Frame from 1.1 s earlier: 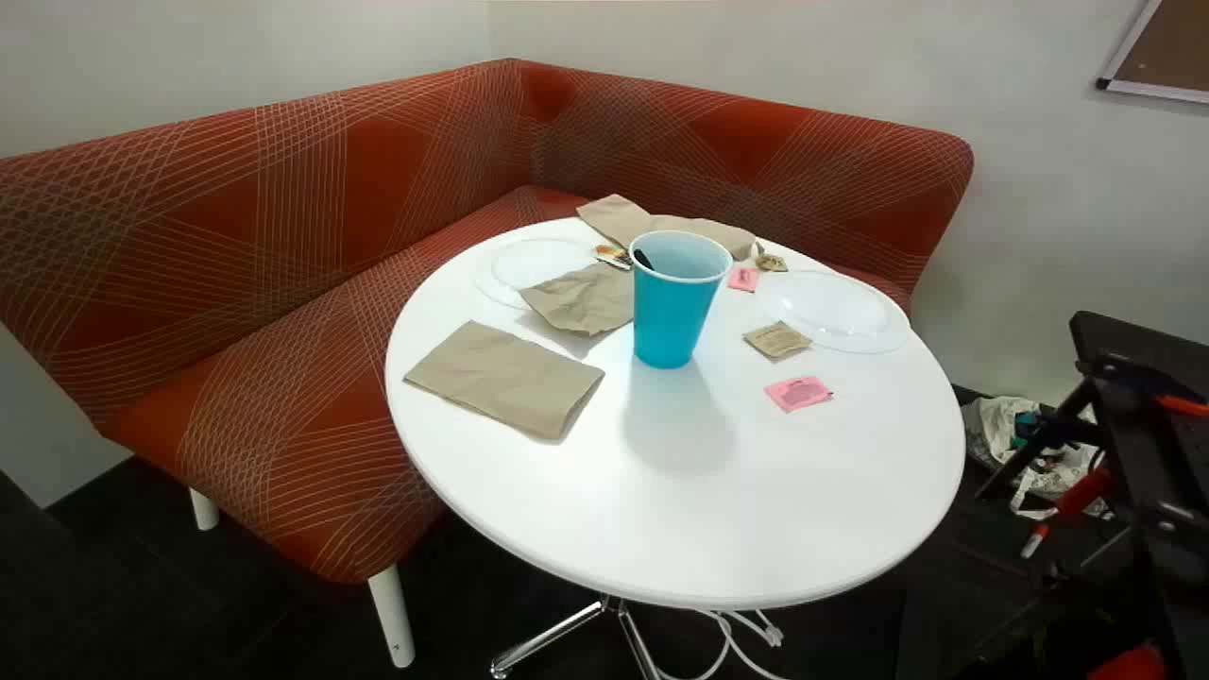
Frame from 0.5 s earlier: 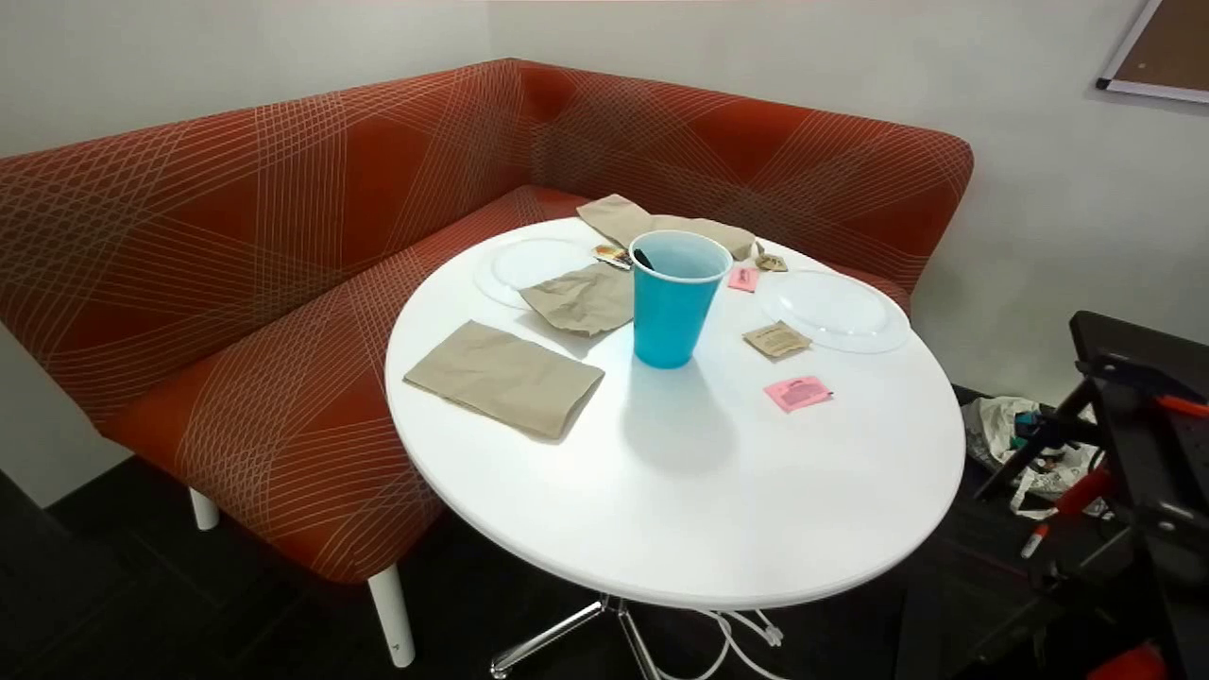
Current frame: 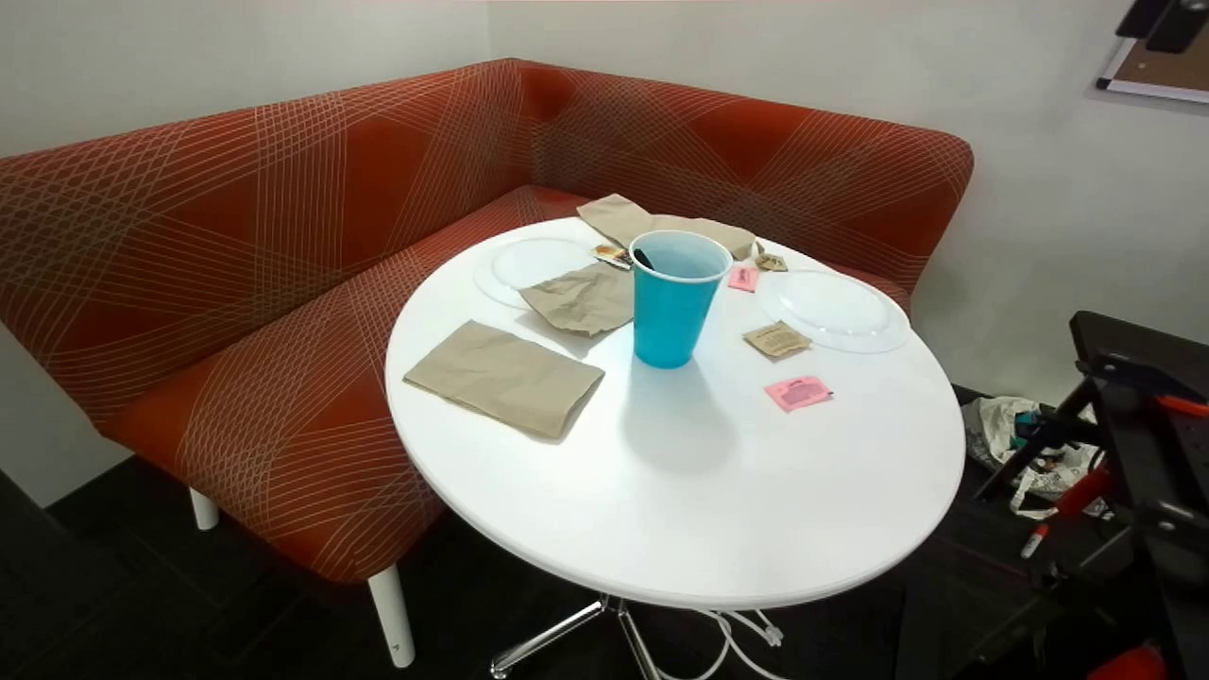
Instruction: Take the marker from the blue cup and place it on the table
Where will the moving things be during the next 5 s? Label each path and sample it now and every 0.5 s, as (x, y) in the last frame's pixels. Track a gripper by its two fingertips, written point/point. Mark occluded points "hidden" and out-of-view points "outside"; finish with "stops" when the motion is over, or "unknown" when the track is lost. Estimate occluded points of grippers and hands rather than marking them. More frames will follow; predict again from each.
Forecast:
gripper: (1129, 33)/(1159, 46) (905, 45)/(917, 75) (794, 110)/(802, 147) (787, 110)/(795, 146) (741, 134)/(751, 174) (701, 167)/(711, 203) (673, 209)/(680, 236) (665, 245)/(670, 263) (656, 254)/(662, 274) (646, 267)/(651, 285) (645, 274)/(647, 282)

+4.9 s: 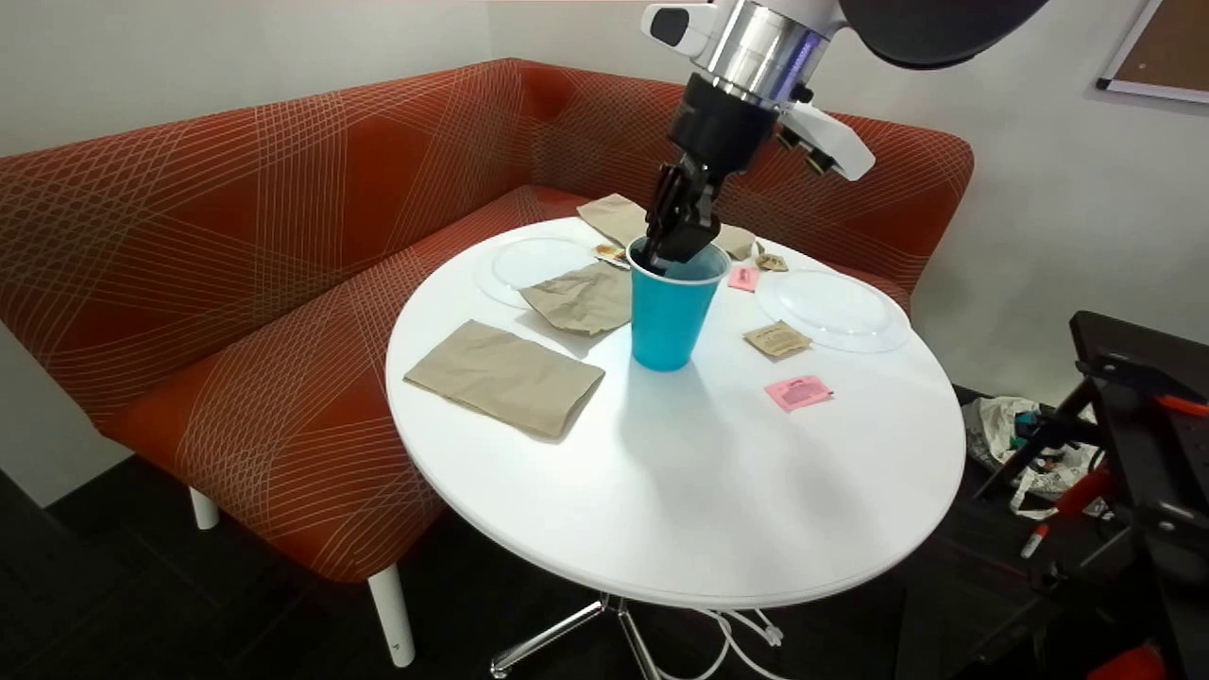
grey marker with black cap: (656, 304) (659, 249) (662, 193) (670, 142) (742, 142) (823, 212) (841, 298) (815, 370) (767, 399) (746, 408) (731, 412)
gripper: (645, 274)/(647, 282) (641, 260)/(644, 268) (642, 208)/(646, 216) (655, 97)/(659, 107) (725, 91)/(735, 101) (819, 167)/(836, 179) (820, 269)/(832, 282) (786, 351)/(797, 363) (740, 384)/(748, 396) (715, 389)/(732, 416) (682, 351)/(721, 419)

